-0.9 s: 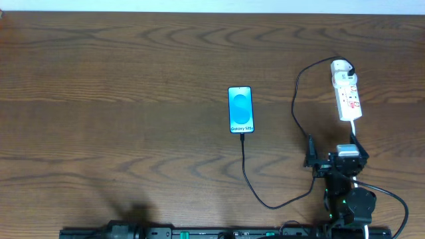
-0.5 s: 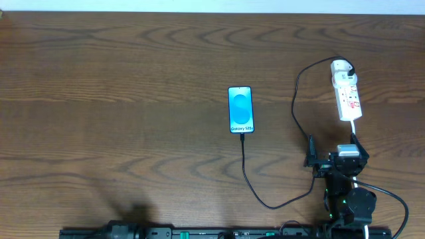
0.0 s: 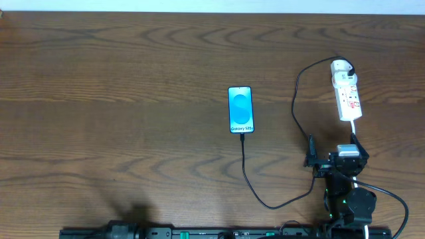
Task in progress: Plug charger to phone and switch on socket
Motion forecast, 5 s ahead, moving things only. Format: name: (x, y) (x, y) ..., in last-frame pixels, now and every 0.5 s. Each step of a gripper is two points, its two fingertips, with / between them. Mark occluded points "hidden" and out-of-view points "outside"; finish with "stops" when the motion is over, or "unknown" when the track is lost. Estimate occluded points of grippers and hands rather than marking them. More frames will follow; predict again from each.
robot's left gripper: outside outside (46, 225)/(68, 194) (86, 165)/(112, 146) (113, 141)/(143, 134) (121, 136)/(153, 136) (120, 135)/(154, 137) (120, 135)/(154, 137) (120, 135)/(154, 137) (120, 135)/(154, 137) (122, 136)/(156, 139)

